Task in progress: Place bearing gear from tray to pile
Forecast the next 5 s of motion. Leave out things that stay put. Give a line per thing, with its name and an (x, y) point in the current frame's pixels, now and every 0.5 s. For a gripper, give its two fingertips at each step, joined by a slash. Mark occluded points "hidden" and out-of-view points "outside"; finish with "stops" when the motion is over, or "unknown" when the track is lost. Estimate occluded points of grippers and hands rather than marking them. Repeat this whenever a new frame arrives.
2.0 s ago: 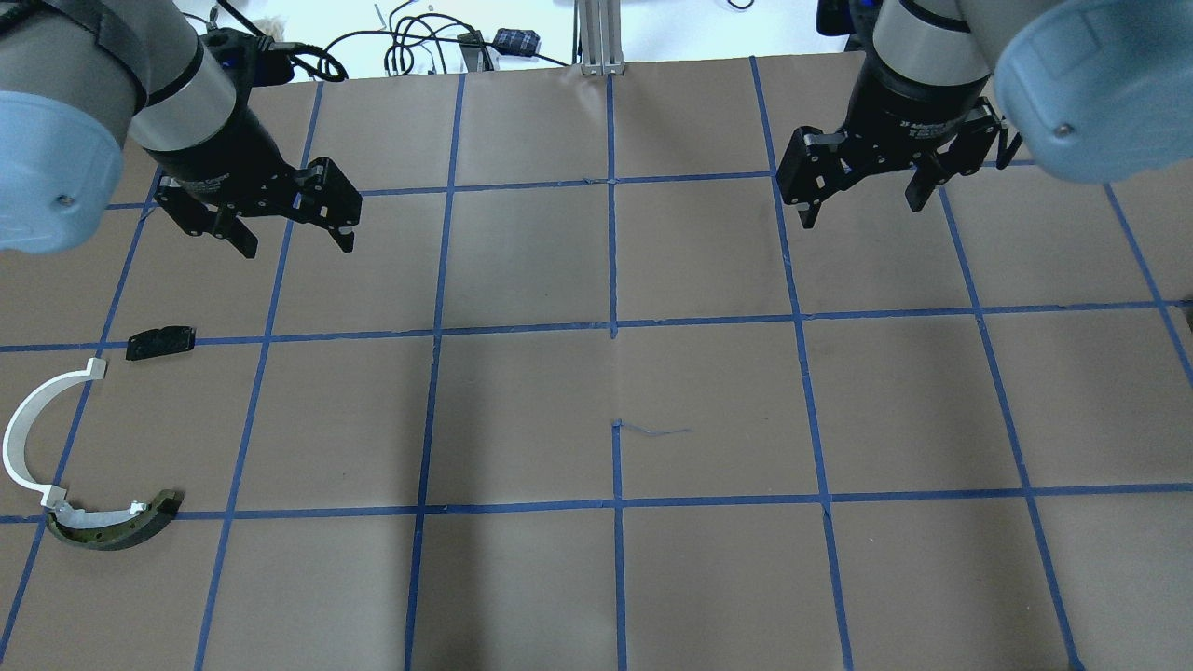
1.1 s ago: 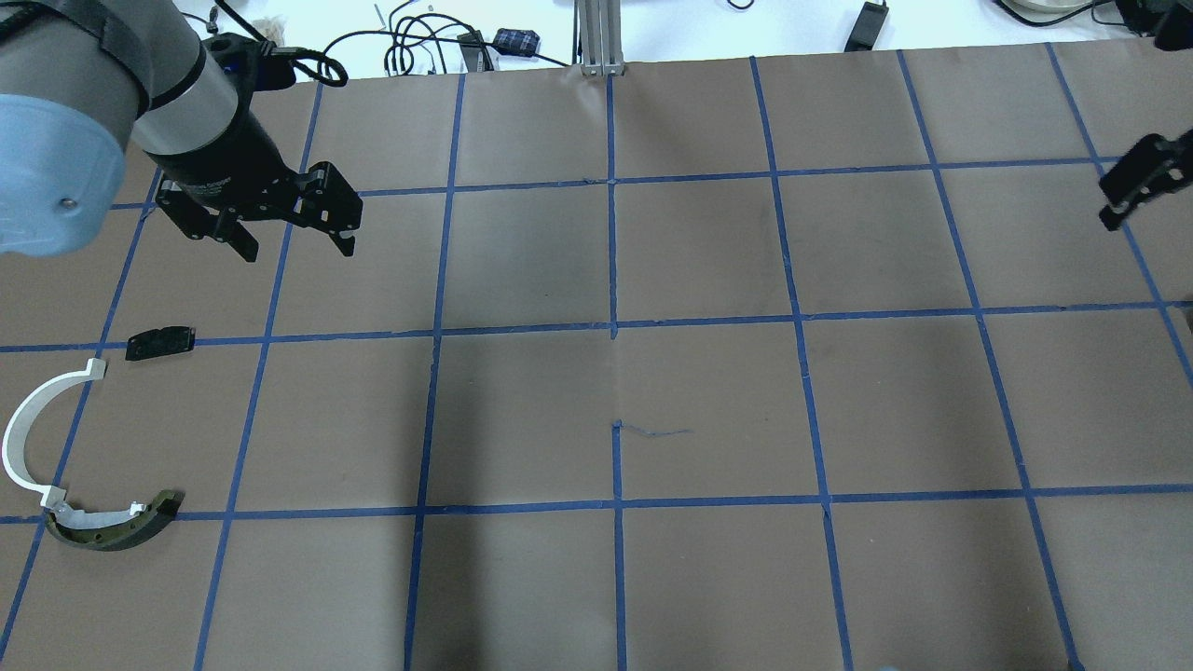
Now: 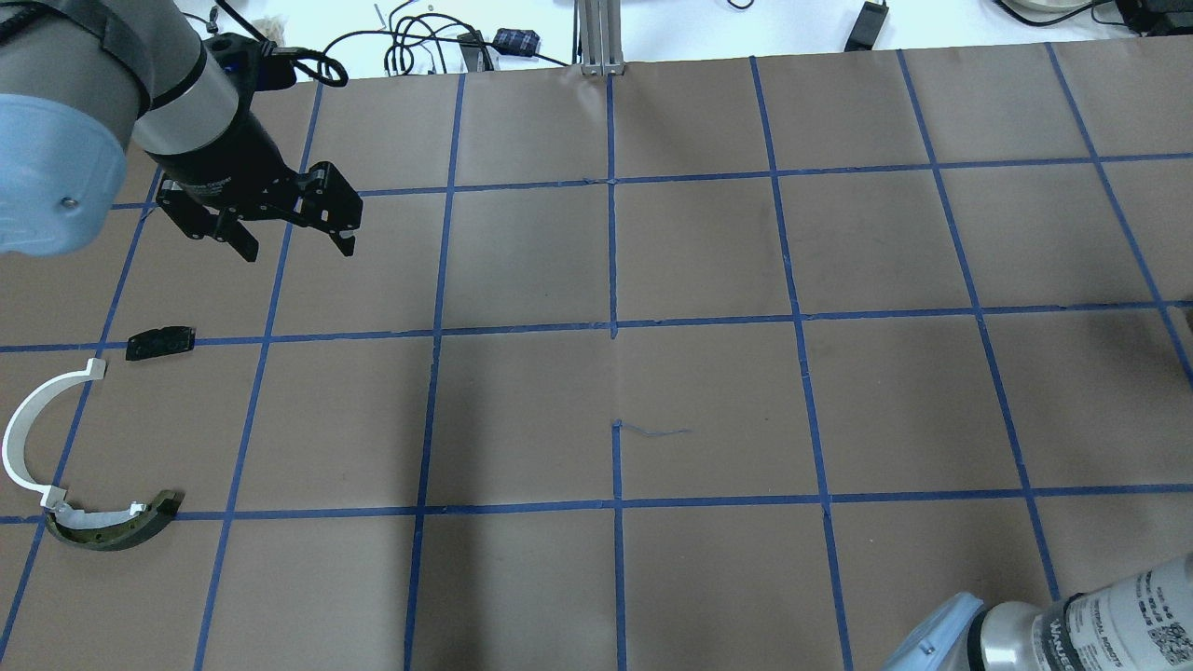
robot's right gripper: outside outside outside outside outside outside outside (1097, 267)/(1112, 260) (811, 314)/(827, 311) (633, 372)/(633, 372) (594, 375)/(595, 375)

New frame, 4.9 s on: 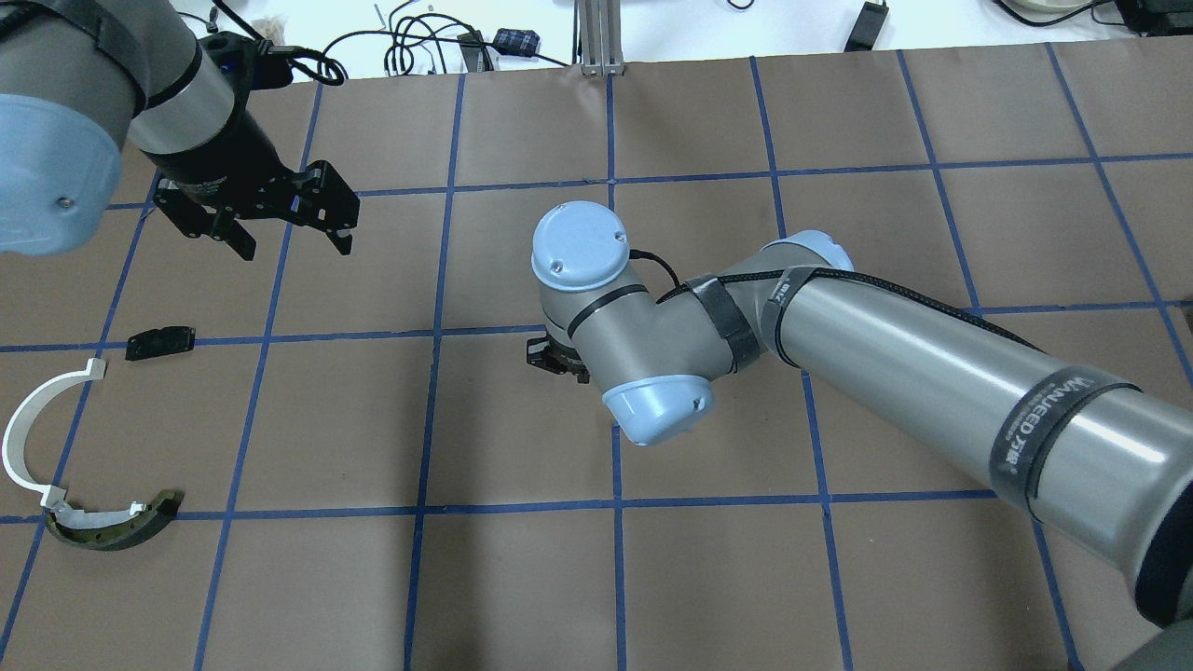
small black bearing gear: hidden hidden hidden hidden hidden hidden hidden hidden hidden (1127, 292) (1081, 307)
robot's left gripper: (259, 253)/(347, 248) (262, 253)/(349, 246) (293, 269)/(375, 254) (397, 292)/(466, 256) (488, 324)/(542, 281) (530, 351)/(577, 308) (546, 361)/(590, 319) (561, 355)/(583, 335) (568, 346)/(577, 338) (570, 333)/(571, 333) (570, 321)/(572, 320)
robot's right gripper: (595, 380)/(595, 380) (689, 296)/(715, 294) (1012, 260)/(1085, 251) outside outside outside outside outside outside (1140, 288)/(1158, 281) (1105, 302)/(1124, 297)

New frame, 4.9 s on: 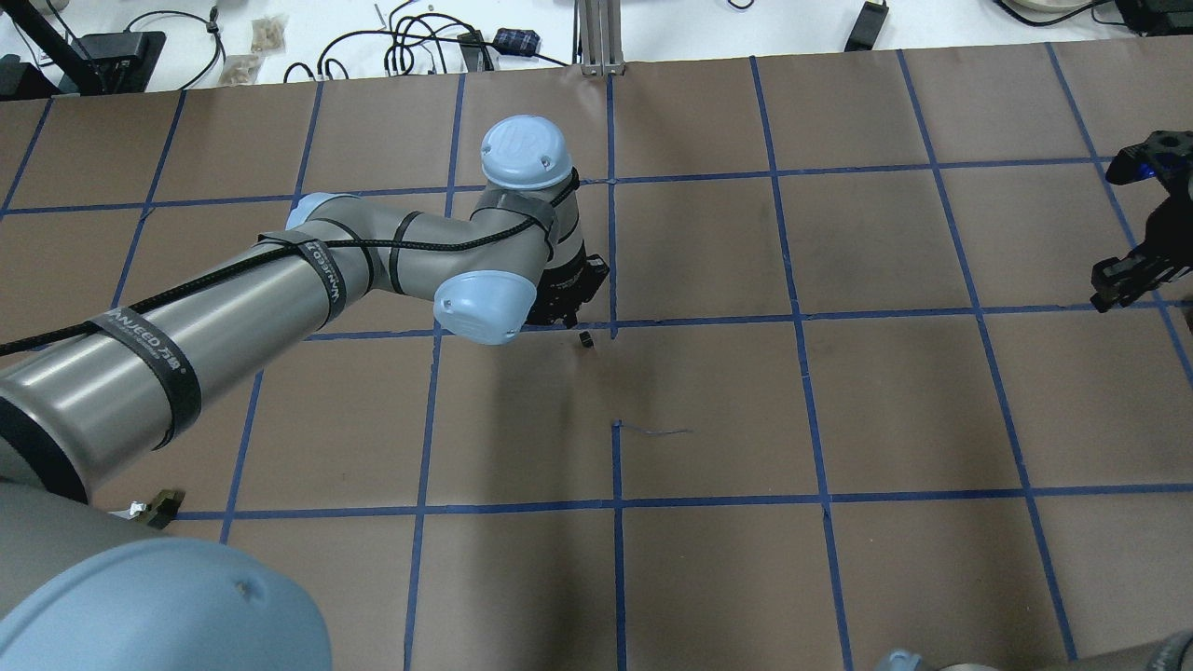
small black bearing gear: (585, 339) (585, 339) (587, 339) (589, 339) (463, 293) (329, 254) (116, 301) (70, 388) (80, 406) (95, 416) (104, 421)
small black bearing gear: (1100, 304) (986, 324) (943, 340) (908, 356) (801, 370) (703, 382) hidden (585, 365) stops
robot's left gripper: (570, 323)/(571, 322) (556, 331)/(596, 315) (561, 346)/(609, 327) (588, 341)/(596, 337) (517, 290)/(527, 287) (328, 254)/(338, 253) (122, 303)/(133, 302) (67, 399)/(78, 398) (80, 410)/(95, 408) (84, 392)/(130, 385) (179, 315)/(249, 306)
robot's right gripper: (1116, 299)/(1134, 293) (997, 321)/(1017, 319) (921, 344)/(941, 344) (911, 355)/(931, 355) (858, 355)/(878, 356) (691, 388)/(709, 391) (564, 412)/(582, 415) (592, 359)/(624, 364) (684, 262)/(760, 264) (802, 228)/(895, 228) (803, 168)/(916, 168)

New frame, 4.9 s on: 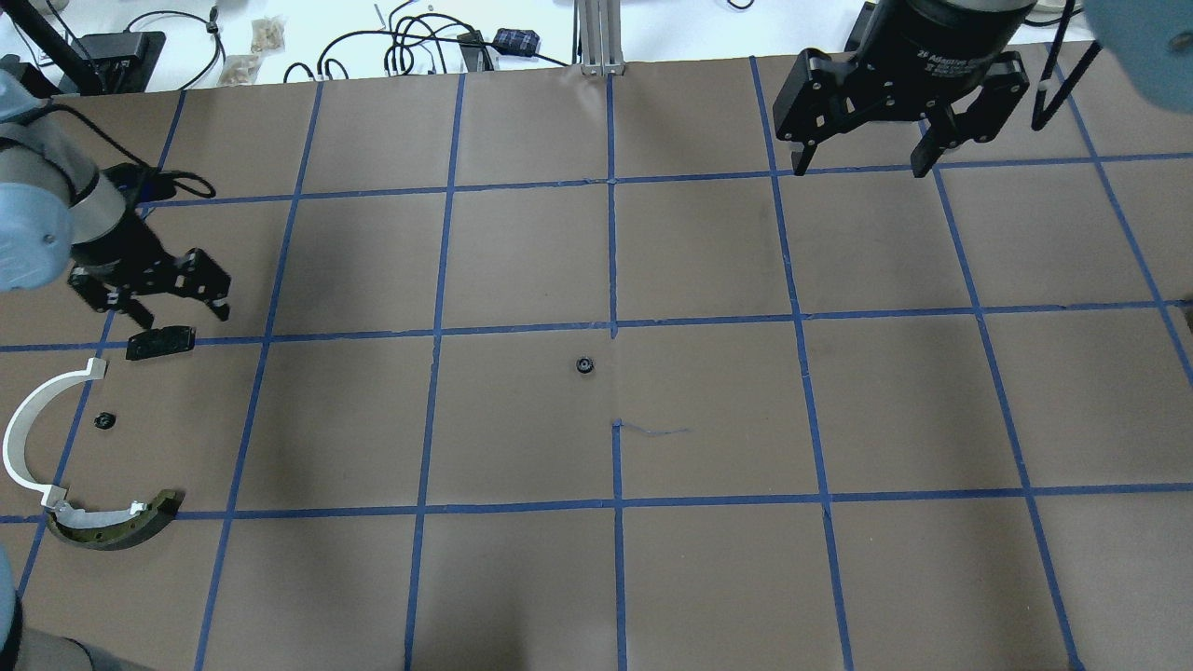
small black bearing gear: (585, 365) (585, 365) (585, 365) (585, 365) (585, 365) (585, 365) (572, 354) (446, 302) (294, 304) (148, 347) (109, 392)
robot's left gripper: (149, 330)/(220, 321) (347, 279)/(416, 271) (487, 301)/(553, 298) (543, 337)/(608, 335) (556, 359)/(618, 357) (572, 365)/(603, 364) (572, 360)/(588, 360) (461, 299)/(477, 297) (261, 289)/(279, 288) (120, 346)/(138, 345) (102, 398)/(118, 396)
robot's right gripper: (800, 174)/(910, 174) (801, 190)/(913, 188) (790, 207)/(891, 204) (807, 219)/(907, 212) (830, 221)/(932, 211) (825, 217)/(926, 208) (844, 209)/(945, 199) stops

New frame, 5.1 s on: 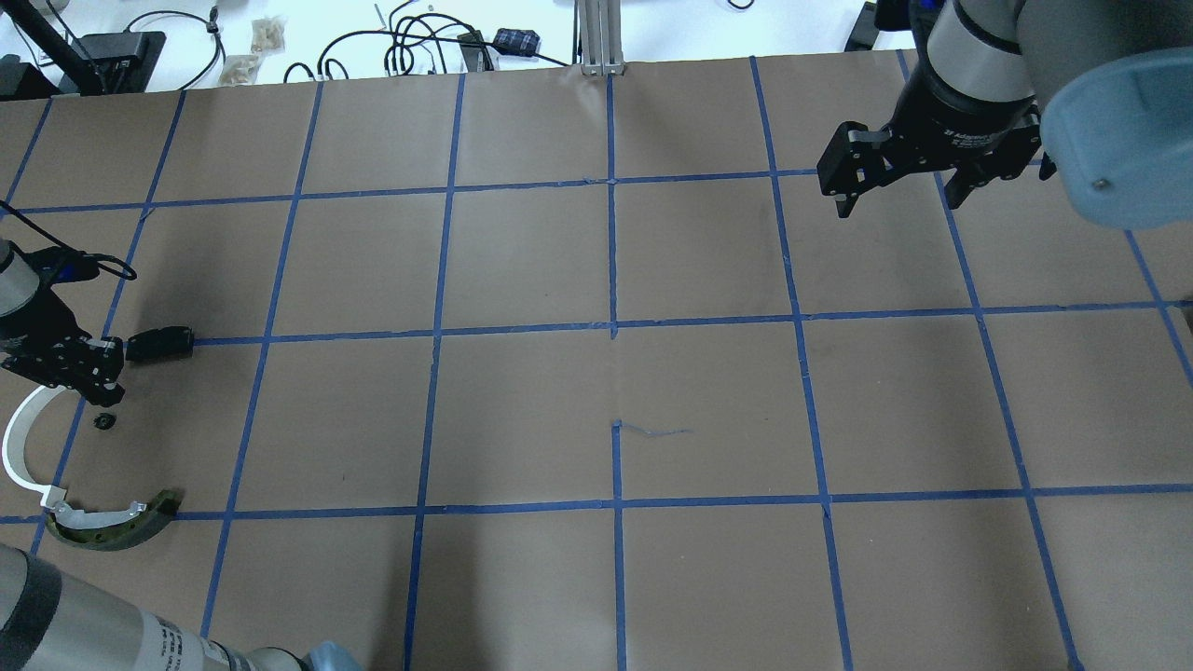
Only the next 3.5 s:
robot's left gripper: (103, 400)/(119, 398) (107, 406)/(123, 404) (103, 410)/(132, 407) (81, 382)/(147, 375) (127, 294)/(199, 289) (183, 212)/(268, 211) (250, 207)/(339, 208) (265, 229)/(351, 228)

